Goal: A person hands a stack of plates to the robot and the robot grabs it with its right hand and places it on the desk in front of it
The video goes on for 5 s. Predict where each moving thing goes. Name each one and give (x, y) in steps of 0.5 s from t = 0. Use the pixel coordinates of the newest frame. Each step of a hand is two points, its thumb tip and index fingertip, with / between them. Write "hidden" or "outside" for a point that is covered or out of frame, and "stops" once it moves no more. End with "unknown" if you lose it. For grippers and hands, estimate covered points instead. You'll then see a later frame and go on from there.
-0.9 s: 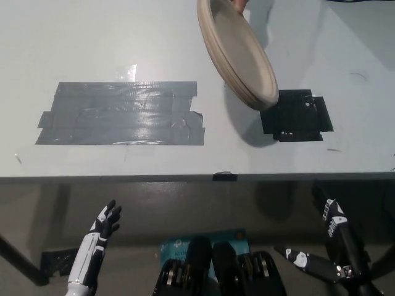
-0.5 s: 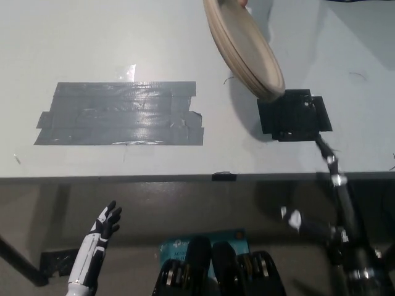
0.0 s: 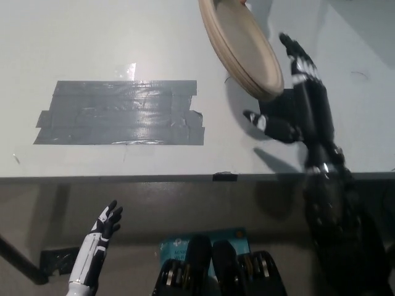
stack of beige paper plates: (241, 36) (224, 18) (226, 12) (241, 14) (234, 18) (248, 31) (285, 7) hidden (335, 33) (319, 96) (307, 104)
left robot hand: (120, 226)/(115, 200) (122, 221)/(118, 196) (122, 220)/(118, 195) (123, 219)/(120, 194) (122, 219)/(120, 194) (123, 217)/(121, 192) (125, 213)/(122, 187) (128, 215)/(122, 186) stops
right robot hand: (244, 113)/(281, 35) (215, 70)/(260, 0) (201, 62)/(243, 0) (184, 64)/(223, 0) (201, 62)/(223, 6) (237, 54)/(254, 39) (245, 12)/(273, 0) outside (308, 49)/(320, 33) (304, 119)/(297, 104) (282, 136)/(276, 100)
human hand: (243, 3)/(222, 0) outside outside outside outside (230, 1)/(202, 13) outside outside outside outside outside

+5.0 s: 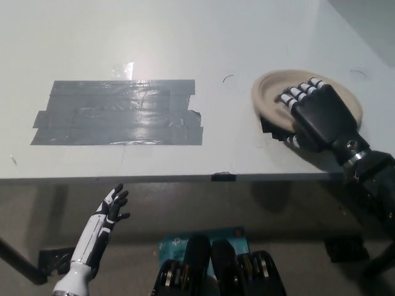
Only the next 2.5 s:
left robot hand: (129, 215)/(122, 184) (125, 214)/(122, 187) (124, 215)/(123, 189) (124, 218)/(123, 192) (128, 218)/(127, 192) (131, 218)/(130, 192)
right robot hand: (282, 136)/(276, 100) (267, 150)/(256, 82) (262, 158)/(260, 83) (274, 240)/(274, 155) (272, 259)/(284, 179) (271, 270)/(291, 194)

